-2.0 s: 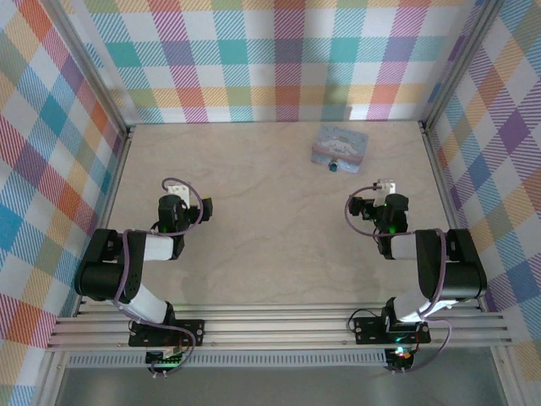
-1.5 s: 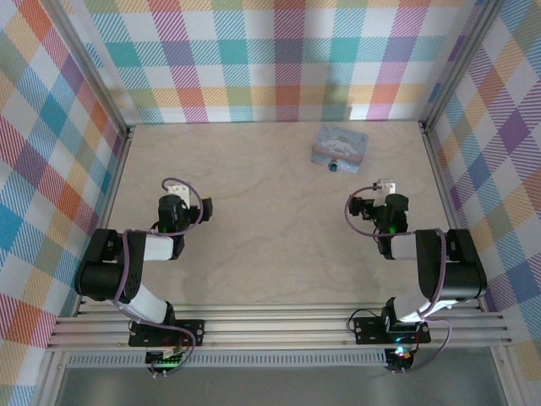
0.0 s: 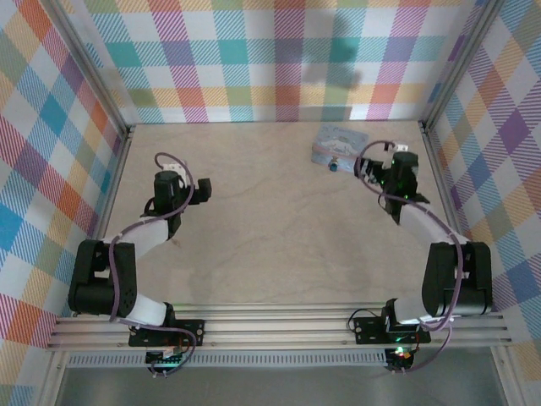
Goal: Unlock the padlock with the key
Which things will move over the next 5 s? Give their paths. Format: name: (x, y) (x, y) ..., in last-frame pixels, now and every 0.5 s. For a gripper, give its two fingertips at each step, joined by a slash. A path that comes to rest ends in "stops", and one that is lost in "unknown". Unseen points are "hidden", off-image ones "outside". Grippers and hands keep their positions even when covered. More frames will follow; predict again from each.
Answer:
light blue tin box: (340, 149) (340, 149) (340, 149) (338, 149) (337, 155) (323, 172) (305, 185) (287, 181) (279, 177) stops
small teal padlock: (333, 166) (333, 166) (333, 166) (331, 165) (325, 168) (312, 186) (296, 203) (282, 200) (278, 196) stops
robot's left gripper: (174, 184)/(203, 181) (192, 181)/(216, 175) (206, 185)/(228, 180) (209, 185)/(230, 180) (209, 188)/(232, 183) (208, 195)/(230, 189) (216, 200)/(235, 194) (238, 199)/(252, 192) (243, 187)/(256, 179) (233, 184)/(248, 177) (170, 218)/(189, 206)
robot's right gripper: (363, 161)/(391, 165) (359, 143)/(382, 155) (357, 149)/(377, 161) (353, 153)/(368, 163) (344, 160)/(359, 169) (332, 182)/(346, 188) (317, 197)/(327, 202) (303, 189)/(312, 193) (295, 178)/(304, 180) (293, 177)/(309, 180) (300, 172)/(317, 177)

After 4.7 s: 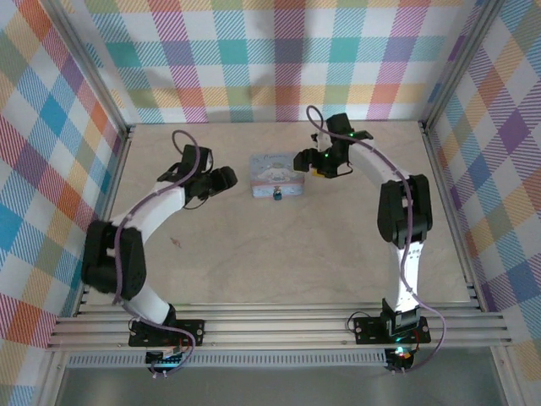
small keys on a ring: (176, 243) (176, 243) (176, 243) (176, 243) (176, 244) hidden hidden (251, 213) (265, 217) (273, 218) (275, 212)
robot's left gripper: (214, 188)/(231, 179) (162, 240)/(175, 230) (171, 248)/(179, 242) (171, 246)/(179, 241) (175, 243)/(177, 242) (200, 237)/(200, 237) (230, 217)/(230, 217) (251, 212)/(251, 212) (263, 216)/(263, 216) (272, 220)/(272, 220) (272, 220)/(274, 222)
robot's right gripper: (296, 169)/(312, 173) (301, 200)/(318, 205) (278, 227)/(296, 227) (289, 212)/(310, 211) (291, 213)/(311, 212) (314, 208)/(331, 214) (314, 211)/(327, 219) (299, 203)/(308, 210) (278, 199)/(285, 205) (271, 206)/(275, 210) (271, 210)/(271, 210)

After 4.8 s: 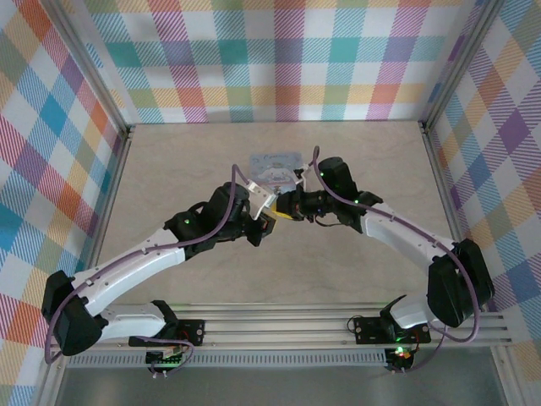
small keys on a ring: (275, 214) (274, 210) (274, 206) (273, 202) (273, 201) (273, 203) (272, 205) (271, 207) (273, 207) stops
robot's left gripper: (274, 221)/(274, 221) (251, 212)/(269, 222) (250, 216)/(263, 224) (265, 204)/(270, 208) (266, 199)/(270, 201) (272, 197)/(272, 197) (268, 202)/(268, 202) (270, 205)/(270, 205) stops
robot's right gripper: (270, 209)/(271, 210) (268, 197)/(269, 197) (270, 197)/(270, 196) (268, 189)/(268, 189) (268, 191)/(268, 191) (269, 189)/(269, 188) (272, 187)/(274, 185) (276, 193)/(277, 190) (273, 202)/(274, 199) stops

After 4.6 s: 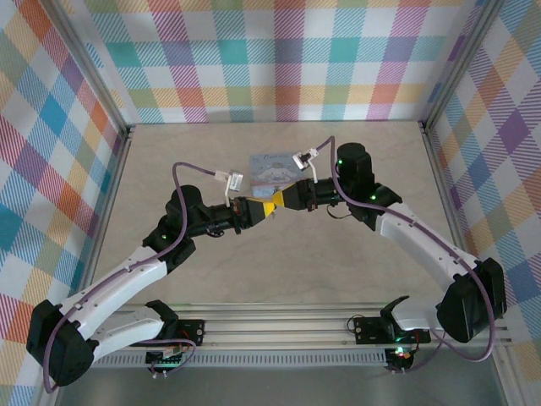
small keys on a ring: (274, 208) (275, 204) (277, 201) (279, 198) (280, 200) (277, 203) (265, 215) (252, 222) (244, 226) stops
robot's left gripper: (273, 206)/(273, 206) (270, 205)/(274, 207) (276, 201)/(279, 201) (276, 198)/(277, 198) (278, 197)/(279, 197) (278, 197)/(278, 197) (261, 213)/(261, 213) (247, 230)/(247, 230) (241, 228)/(241, 228) stops
robot's right gripper: (273, 199)/(274, 198) (274, 197)/(274, 196) (279, 188)/(279, 188) (279, 189)/(280, 189) (279, 188)/(279, 188) (279, 189)/(279, 189) (279, 189)/(287, 189) (274, 208)/(290, 206) (274, 198)/(289, 196) (271, 196)/(286, 194) (273, 193)/(285, 192)

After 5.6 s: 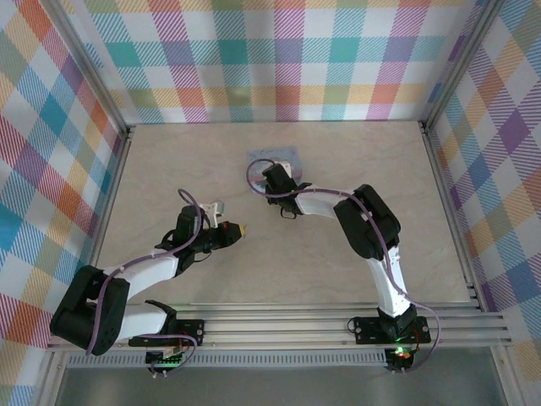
light blue tin box: (275, 169) (278, 179) (277, 191) (277, 197) (278, 201) (279, 203) (283, 201) stops
small keys on a ring: (245, 228) (246, 233) (250, 236) (258, 237) (267, 232) (275, 228) (276, 223) (277, 220) stops
robot's left gripper: (242, 230)/(242, 230) (243, 233)/(243, 233) (250, 238)/(250, 238) (258, 240)/(258, 240) (266, 236)/(266, 236) (272, 230)/(272, 230) (273, 223)/(273, 223) stops
robot's right gripper: (274, 190)/(280, 190) (276, 201)/(281, 200) (276, 215)/(281, 214) (276, 216)/(281, 217) (281, 215)/(286, 217) (280, 213)/(285, 215) (279, 211)/(284, 213) stops

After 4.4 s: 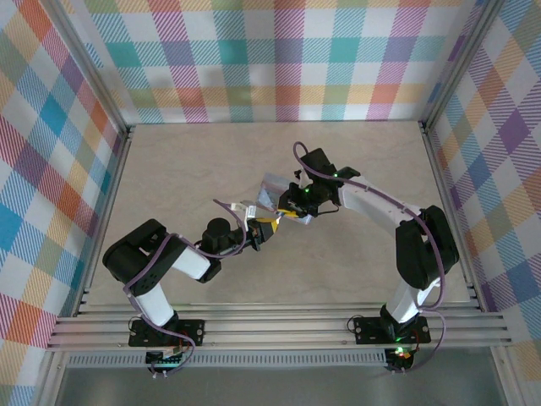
robot's left gripper: (276, 222)/(276, 222) (276, 224)/(276, 224) (275, 222)/(275, 222) (275, 221)/(275, 221) (277, 219)/(277, 219) (277, 220)/(277, 220) (278, 222)/(278, 222) (280, 221)/(280, 221) (280, 219)/(280, 219) (281, 216)/(282, 216) (287, 225)/(287, 225)

